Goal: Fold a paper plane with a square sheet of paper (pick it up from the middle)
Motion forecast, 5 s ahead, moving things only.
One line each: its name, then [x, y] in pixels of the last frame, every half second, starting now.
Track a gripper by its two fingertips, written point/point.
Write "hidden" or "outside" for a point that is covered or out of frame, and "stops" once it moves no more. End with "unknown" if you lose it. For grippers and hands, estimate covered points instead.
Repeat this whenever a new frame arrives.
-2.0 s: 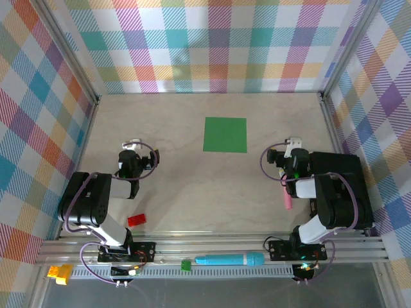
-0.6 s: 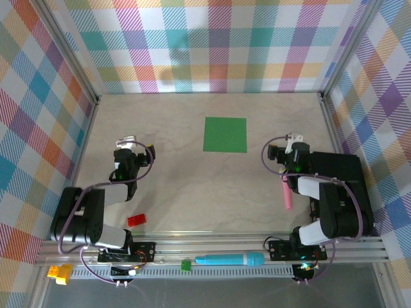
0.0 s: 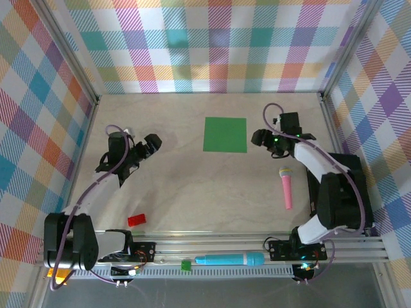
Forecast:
green paper sheet: [225, 135] [225, 135] [224, 141] [221, 168] [225, 181] [223, 179] [219, 179] stops
robot's left gripper: [142, 151]/[157, 140] [172, 164]/[185, 152] [184, 160]/[196, 150] [185, 164]/[199, 154] [189, 171]/[206, 162] [188, 171]/[205, 163] [187, 174]/[207, 169] [205, 173]/[224, 178] [210, 174]/[228, 181] stops
robot's right gripper: [253, 140]/[267, 146] [233, 136]/[240, 140] [230, 140]/[238, 144] [224, 176]/[235, 181] [219, 160]/[239, 166] [220, 169]/[240, 173] [218, 162]/[236, 173] [246, 155]/[263, 167] [248, 158]/[266, 170] stops

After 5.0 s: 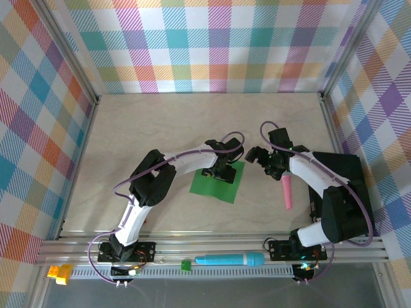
green paper sheet: [218, 178] [208, 174] [220, 164] [217, 173] stops
robot's left gripper: [210, 174]/[227, 180] [205, 172]/[212, 173] [215, 163]/[221, 161] [211, 172]/[216, 170] [209, 173]/[214, 172] [206, 172]/[214, 171] [201, 174]/[210, 172] [201, 175]/[208, 174] stops
robot's right gripper: [249, 160]/[267, 172] [247, 160]/[265, 172] [239, 157]/[252, 167] [233, 169]/[238, 173] [221, 174]/[222, 174] [222, 177]/[223, 178] [221, 177]/[222, 178] [222, 162]/[226, 164] [230, 167]/[234, 169] [230, 167]/[234, 169] [228, 170]/[232, 172]

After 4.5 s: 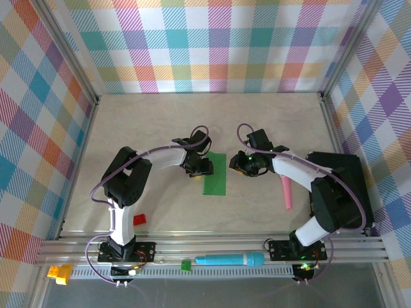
robot's left gripper: [201, 176]/[209, 176] [200, 176]/[209, 176] [200, 176]/[209, 176] [201, 177]/[210, 176] [200, 177]/[209, 176] [200, 177]/[209, 177] [200, 172]/[209, 172] [214, 170]/[214, 170] [215, 176]/[215, 176] [211, 176]/[211, 176] [199, 172]/[199, 172]
robot's right gripper: [230, 167]/[234, 169] [228, 170]/[232, 172] [224, 175]/[227, 176] [221, 172]/[223, 173] [219, 173]/[222, 174] [219, 175]/[221, 176] [220, 176]/[221, 177] stops

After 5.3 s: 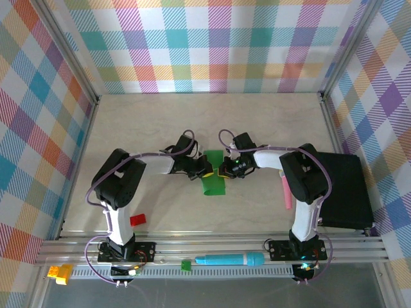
robot's left gripper: [212, 172]/[212, 172] [203, 168]/[203, 168] [210, 164]/[210, 164] [205, 162]/[205, 162] [205, 152]/[205, 152] [207, 157]/[207, 157] [197, 146]/[197, 146] [202, 155]/[202, 155] [211, 171]/[211, 171] [207, 177]/[207, 177] [198, 174]/[198, 174]

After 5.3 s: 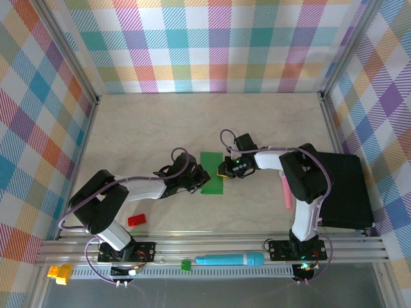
robot's left gripper: [209, 178]/[209, 178] [206, 185]/[206, 185] [196, 185]/[196, 185] [204, 187]/[204, 187] [195, 189]/[195, 189] [198, 176]/[203, 172] [205, 172]/[210, 169] stops
robot's right gripper: [220, 177]/[220, 178] [220, 177]/[220, 178] [220, 177]/[220, 178] [220, 177]/[220, 178] [219, 176]/[220, 176] [219, 172]/[223, 173] [228, 175]/[236, 179] [227, 181]/[235, 186] [226, 185]/[233, 190] [224, 191]/[229, 194] [223, 191]/[226, 193]

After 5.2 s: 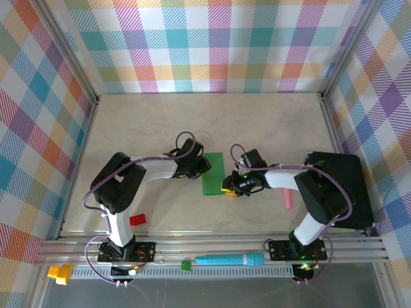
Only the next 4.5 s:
robot's right gripper: [221, 189]/[224, 191] [223, 190]/[224, 191] [225, 193]/[225, 193] [222, 190]/[222, 191] [212, 182]/[212, 182] [211, 182]/[211, 182] stops

